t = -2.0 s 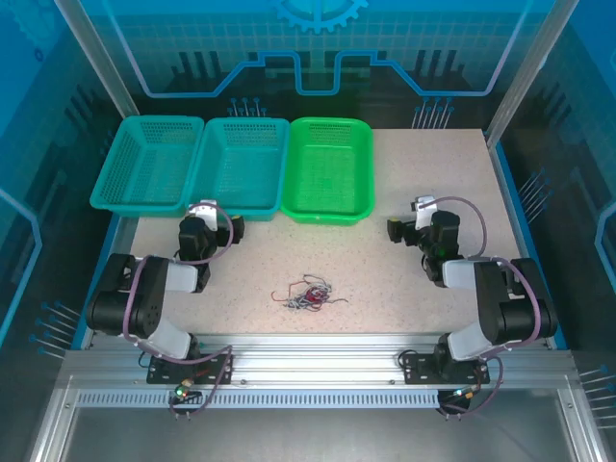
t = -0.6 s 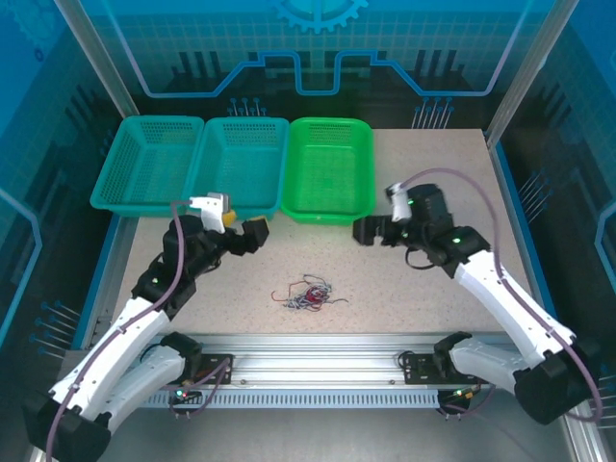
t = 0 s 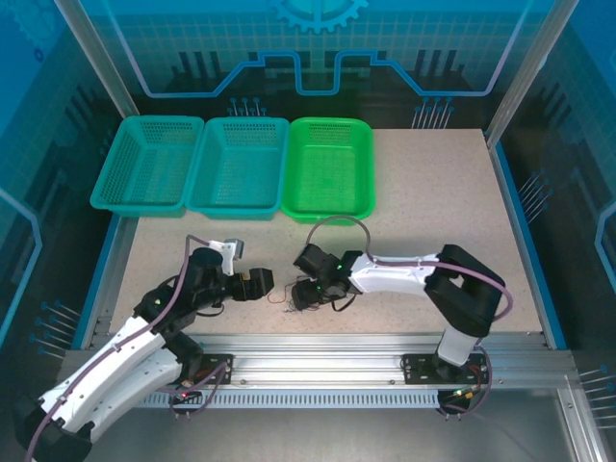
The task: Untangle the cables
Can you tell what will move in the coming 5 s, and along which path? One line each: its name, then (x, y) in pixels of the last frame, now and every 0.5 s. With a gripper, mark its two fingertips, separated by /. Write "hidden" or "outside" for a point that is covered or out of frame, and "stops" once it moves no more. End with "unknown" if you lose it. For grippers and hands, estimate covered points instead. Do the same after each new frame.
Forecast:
thin red cable: (294, 294) (313, 265) (318, 261) (322, 259) (332, 251) (292, 273) (298, 280) (214, 177) (177, 166) (162, 175) (164, 181)
coiled red cable: hidden (322, 269) (325, 265) (335, 261) (381, 249) (423, 283) (421, 289) stops
short black cable: (313, 295) (317, 269) (321, 267) (332, 263) (375, 245) (422, 289) (421, 293) (421, 293) (421, 293) (419, 292) (416, 289)
long black cable: (308, 298) (317, 271) (321, 269) (331, 264) (374, 245) (420, 283) (420, 287) (420, 287) (420, 287) (418, 285) (414, 281)
white cable: (306, 299) (315, 269) (319, 265) (329, 260) (373, 241) (418, 279) (419, 283) (419, 283) (419, 283) (417, 281) (414, 278)
robot's left gripper: (247, 276)/(272, 276) (262, 258)/(285, 274) (291, 258)/(303, 279) (303, 259)/(304, 259) (278, 252)/(278, 252) (256, 245)/(256, 245) (254, 248)/(255, 248) (184, 138)/(185, 138) (120, 111)/(121, 110) (121, 150)/(139, 141) (193, 152)/(211, 145)
robot's right gripper: (301, 300)/(323, 293) (324, 270)/(328, 269) (330, 261)/(333, 258) (327, 265)/(329, 263) (382, 246)/(386, 246) (423, 280)/(437, 293) (388, 260)/(417, 269) (360, 249)/(388, 252) (361, 251)/(390, 254) (366, 255)/(394, 258) (405, 250)/(435, 264)

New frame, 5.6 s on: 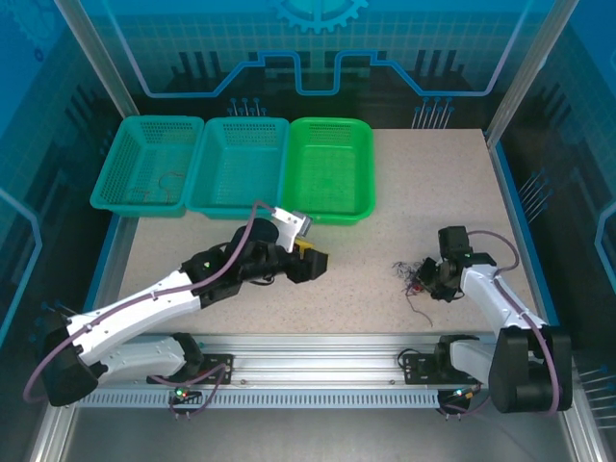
coiled red cable: (417, 285) (365, 259) (328, 257) (334, 256) (365, 252) (363, 253) (343, 258) (365, 242) (364, 244) (342, 258) (334, 264)
short black cable: (413, 286) (364, 263) (328, 261) (321, 262) (321, 261) (326, 270) (326, 278) (332, 270) (342, 263) (324, 273) (335, 282)
long black cable: (410, 276) (359, 256) (322, 258) (313, 261) (307, 262) (315, 283) (314, 292) (316, 288) (334, 283) (332, 286) (332, 290)
white cable: (409, 273) (357, 250) (321, 249) (313, 252) (310, 253) (338, 267) (334, 272) (339, 262) (346, 266) (339, 276) (335, 282)
robot's left gripper: (312, 247)/(328, 256) (289, 244)/(309, 254) (310, 252)/(322, 257) (296, 246)/(297, 246) (287, 254)/(288, 254) (286, 277)/(301, 281) (316, 251)/(332, 267) (320, 254)/(321, 254) (302, 253)/(317, 260) (321, 233)/(330, 246) (317, 253)/(319, 260)
robot's right gripper: (417, 282)/(425, 288) (361, 250)/(362, 250) (325, 261)/(326, 260) (355, 239)/(355, 239) (379, 247)/(379, 247) (375, 251)/(376, 251) (352, 253)/(352, 253) (375, 238)/(375, 238) (376, 240)/(376, 241) (353, 251)/(353, 251) (344, 258)/(344, 258)

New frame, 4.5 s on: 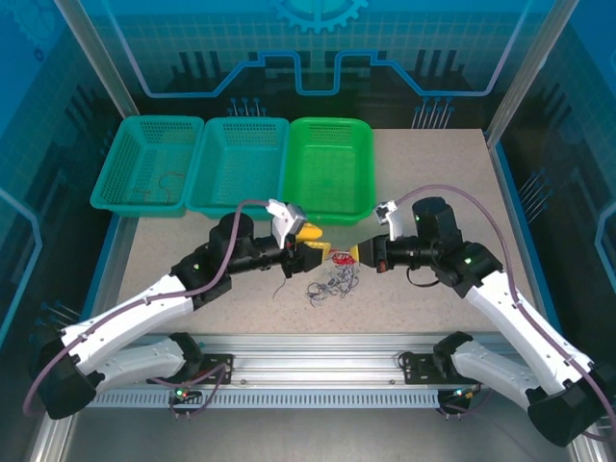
coiled red cable: (342, 258) (334, 264) (332, 268) (330, 264) (325, 250) (320, 237) (283, 209) (198, 159) (155, 158) (172, 193) (173, 192)
short black cable: (324, 273) (335, 282) (334, 290) (333, 289) (334, 286) (334, 283) (353, 275) (353, 275) (353, 279) (348, 275) (339, 273)
long black cable: (332, 286) (332, 290) (332, 294) (331, 295) (331, 295) (331, 295) (340, 292) stops
white cable: (339, 276) (335, 282) (334, 287) (334, 286) (336, 282) (337, 278) (357, 276) (359, 272) (361, 274) (355, 268) (347, 260)
robot's left gripper: (321, 233)/(330, 246) (317, 253)/(319, 260) (319, 256)/(322, 267) (321, 260)/(322, 265) (320, 259)/(321, 259) (306, 238)/(306, 238) (272, 216)/(273, 217) (162, 154)/(163, 154) (150, 176)/(156, 170) (178, 150)/(187, 144) (308, 247)/(313, 263)
robot's right gripper: (353, 251)/(353, 251) (344, 259)/(344, 258) (342, 260)/(342, 260) (341, 261)/(341, 261) (326, 267)/(342, 256) (346, 264)/(347, 263) (385, 267)/(385, 267) (373, 268)/(373, 268) (376, 273)/(377, 273) (365, 265)/(366, 265) (356, 257)/(356, 256)

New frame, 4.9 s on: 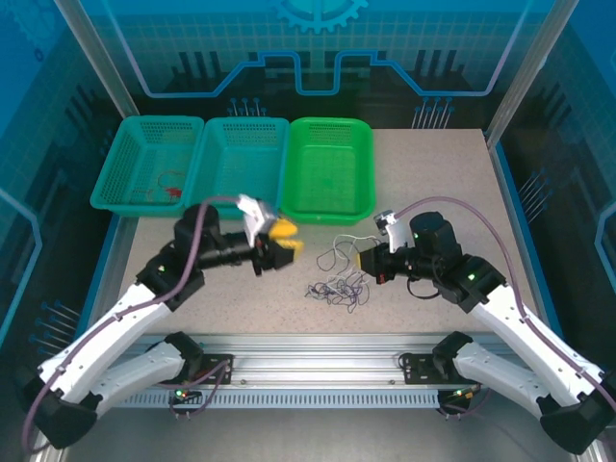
short black cable: (338, 272) (342, 276) (346, 276) (367, 282) (388, 288) (389, 287) (382, 279) (367, 261) (365, 246) (349, 236) (325, 230)
long black cable: (338, 292) (340, 293) (340, 292) (349, 296) (358, 300) stops
white cable: (347, 260) (347, 261) (352, 264) (373, 278) (395, 292) (395, 291) (385, 287) (372, 282) (372, 282) (376, 283) (383, 285)
robot's left gripper: (295, 227)/(302, 242) (331, 257)/(337, 272) (333, 250)/(333, 250) (280, 212)/(280, 212) (310, 232)/(312, 234) (310, 242)/(318, 250) (319, 247)/(330, 259) (358, 252)/(373, 270) (367, 237)/(367, 238) (360, 230)/(360, 231) (350, 223)/(350, 223)
robot's right gripper: (357, 257)/(357, 256) (353, 257)/(354, 257) (361, 251)/(361, 251) (420, 276)/(430, 283) (388, 255)/(399, 257) (380, 263)/(390, 264) (369, 228)/(369, 228) (356, 229)/(356, 229) (359, 229)/(368, 232) (363, 270)/(387, 264) (373, 252)/(384, 252)

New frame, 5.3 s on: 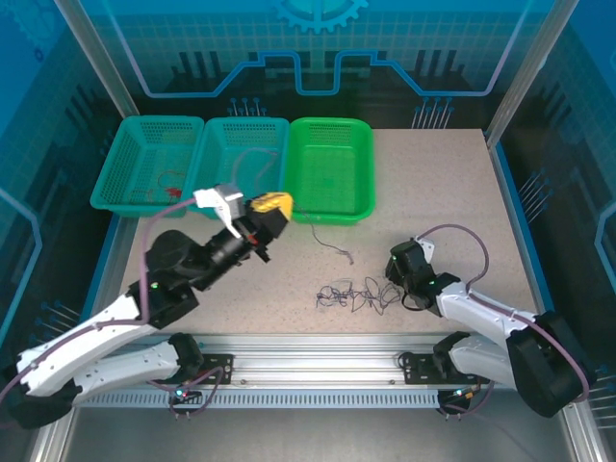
short black cable: (310, 226) (261, 220) (238, 174) (233, 149) (246, 162) stops
long black cable: (357, 295) (357, 295) (357, 295) (357, 295) (357, 295) (357, 295) (357, 295) (357, 295) (357, 295) (354, 290) (337, 285)
white cable: (387, 287) (388, 287) (388, 287) (388, 287) (388, 287) (388, 287) (388, 287) (388, 287) (388, 287) (382, 285) (344, 281)
robot's left gripper: (290, 196)/(291, 197) (230, 183)/(230, 184) (200, 102)/(201, 102) (200, 83)/(201, 83) (208, 136)/(229, 129) (280, 179)/(300, 185) (333, 276)/(344, 281) (346, 282)/(354, 284) (348, 287)/(348, 287) (351, 269)/(351, 270) (317, 246)/(318, 246)
robot's right gripper: (395, 263)/(409, 268) (395, 255)/(418, 266) (387, 229)/(413, 235) (387, 239)/(413, 244) (387, 243)/(414, 249) (383, 252)/(412, 261) (376, 281)/(404, 291) (380, 278)/(408, 288) (381, 278)/(409, 288) (399, 284)/(399, 284) (374, 267)/(394, 269)

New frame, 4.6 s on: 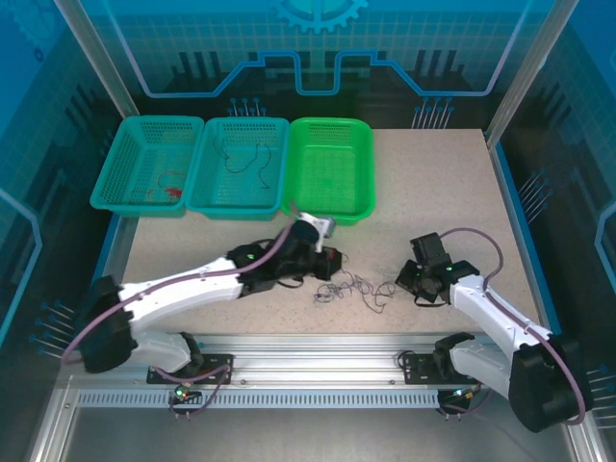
long black cable: (353, 289) (333, 284) (326, 280) (318, 275) (321, 271) (327, 267) (333, 265) (339, 269) (345, 273) (351, 271) (357, 268)
white cable: (380, 284) (335, 280) (333, 278) (331, 276) (346, 274) (365, 273) (380, 272) (378, 268) (376, 264) (380, 261) (383, 259)
robot's left gripper: (340, 259)/(341, 259) (316, 248)/(317, 248) (295, 240)/(295, 240) (239, 226)/(239, 226) (250, 236)/(250, 236) (209, 228)/(209, 228) (179, 223)/(180, 223) (186, 230)/(186, 230) (230, 245)/(241, 242) (325, 269)/(336, 287) (352, 261)/(356, 267)
robot's right gripper: (406, 282)/(406, 282) (354, 273)/(378, 268) (326, 278)/(335, 274) (367, 270)/(372, 270) (304, 273)/(325, 262) (355, 264)/(355, 264) (404, 262)/(404, 262) (405, 251)/(405, 252) (382, 239)/(382, 239) stops

